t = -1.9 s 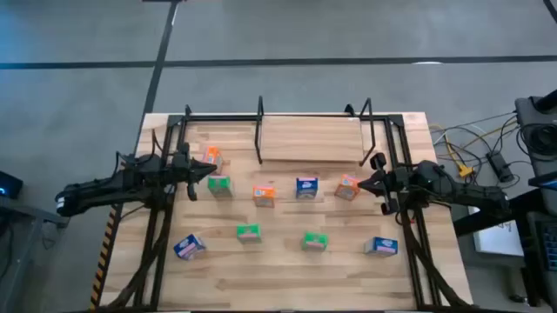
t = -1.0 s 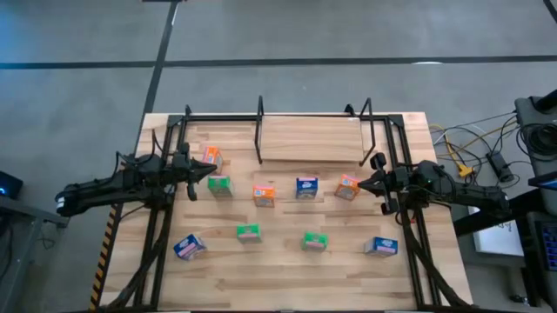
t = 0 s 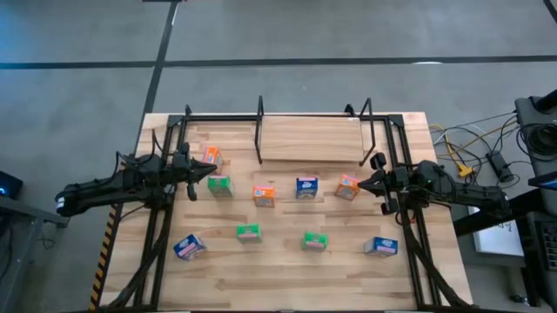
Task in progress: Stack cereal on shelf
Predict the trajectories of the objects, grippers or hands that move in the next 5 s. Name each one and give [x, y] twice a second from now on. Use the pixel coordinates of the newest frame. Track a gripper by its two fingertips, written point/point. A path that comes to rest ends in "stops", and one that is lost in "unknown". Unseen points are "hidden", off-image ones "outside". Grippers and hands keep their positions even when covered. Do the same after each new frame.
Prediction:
robot's left gripper: [217, 167]/[217, 167] [217, 167]/[217, 167] [217, 167]/[217, 167] [217, 167]/[217, 167] [215, 162]/[215, 162] [200, 147]/[200, 147] stops
robot's right gripper: [353, 187]/[353, 187] [353, 187]/[353, 187] [353, 187]/[353, 187] [357, 180]/[357, 180] [352, 161]/[352, 161] [334, 150]/[334, 150] [311, 153]/[311, 153] [307, 155]/[307, 155] [306, 151]/[306, 151] [294, 160]/[294, 160] [306, 176]/[306, 176]

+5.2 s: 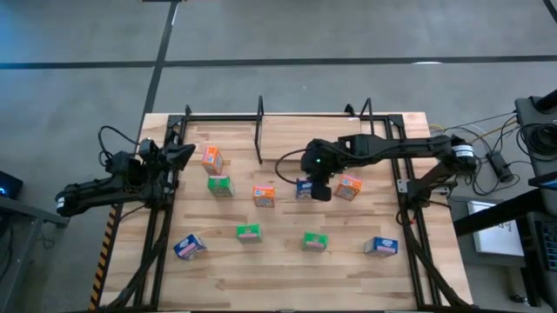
blue cereal box: [306, 188] [306, 188] [301, 179] [293, 168] [286, 156] [287, 140] [288, 131] stops
robot's right gripper: [306, 179]/[306, 175] [305, 192]/[304, 178] [305, 192]/[305, 180] [304, 189]/[304, 181] [291, 157]/[291, 148] [290, 131]/[291, 123] [289, 131]/[290, 123] [284, 125]/[287, 113] [292, 146]/[293, 140] [297, 153]/[297, 153] [298, 159]/[298, 159]

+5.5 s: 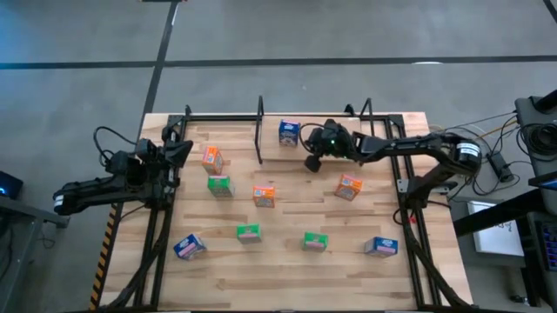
blue cereal box: [289, 133] [288, 132] [286, 132] [284, 129] [281, 123] [279, 118] stops
robot's right gripper: [303, 142]/[303, 142] [297, 132]/[297, 132] [295, 139]/[295, 139] [290, 138]/[290, 138] [280, 129]/[280, 129] [277, 125]/[278, 125] [280, 123]/[280, 123] [274, 123]/[274, 123] [272, 121]/[272, 121] [274, 123]/[274, 123] [279, 141]/[279, 141]

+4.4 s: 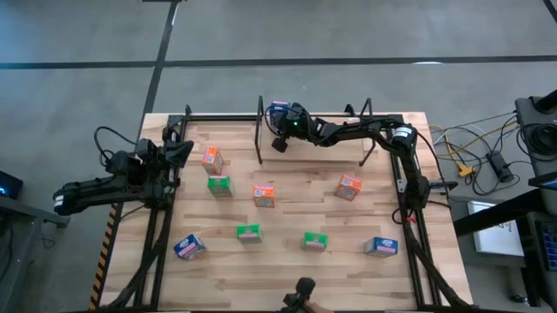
green cereal box: [220, 187] [220, 187] [220, 187] [220, 187] [220, 187] [220, 187] [220, 187] [220, 187] [220, 187] [220, 187] [247, 175]
robot's left gripper: [195, 143]/[195, 143] [198, 144]/[198, 144] [204, 143]/[204, 143] [224, 147]/[224, 147] [244, 158]/[244, 158] [235, 187]/[235, 187] [219, 187]/[220, 195] [216, 174]/[217, 189] [216, 177]/[217, 191] [217, 181]/[217, 188] [239, 167]/[239, 175]
robot's right gripper: [274, 122]/[274, 122] [276, 137]/[276, 137] [297, 162]/[297, 162] [319, 159]/[319, 159] [330, 163]/[330, 163] [334, 162]/[334, 162] [334, 162]/[334, 162] [333, 162]/[333, 162] [333, 162]/[333, 162] [334, 162]/[334, 162] [339, 166]/[339, 165]

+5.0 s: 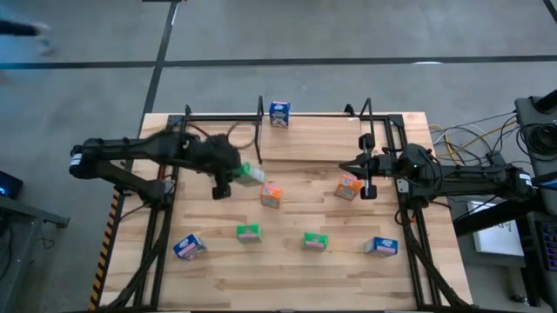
green cereal box: [247, 175] [281, 146] [294, 132] [294, 135] [288, 138] [277, 143] stops
robot's left gripper: [239, 167]/[239, 175] [267, 137]/[267, 146] [284, 126]/[285, 134] [286, 131]/[287, 137] [289, 132]/[291, 142] [291, 130]/[293, 141] [286, 134]/[287, 146] [271, 156]/[273, 169] [256, 159]/[257, 171] [249, 157]/[250, 170] [249, 157]/[251, 170]
robot's right gripper: [339, 166]/[339, 165] [339, 165]/[339, 165] [341, 165]/[341, 165] [341, 165]/[341, 165] [341, 165]/[341, 165] [341, 165]/[341, 165] [338, 159]/[338, 159] [319, 159]/[319, 159] [296, 145]/[296, 145] [286, 135]/[286, 134] [281, 140]/[281, 128]

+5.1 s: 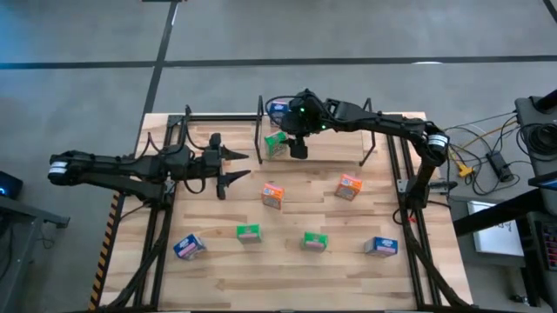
green cereal box: [276, 143] [276, 143] [276, 144] [277, 143] [279, 143] [294, 135] [308, 120] [311, 116] stops
robot's right gripper: [280, 141]/[280, 128] [276, 143]/[276, 128] [276, 144]/[276, 131] [277, 141]/[277, 132] [278, 140]/[279, 133] [296, 131]/[297, 123] [309, 112]/[310, 105] [311, 112]/[312, 105] stops

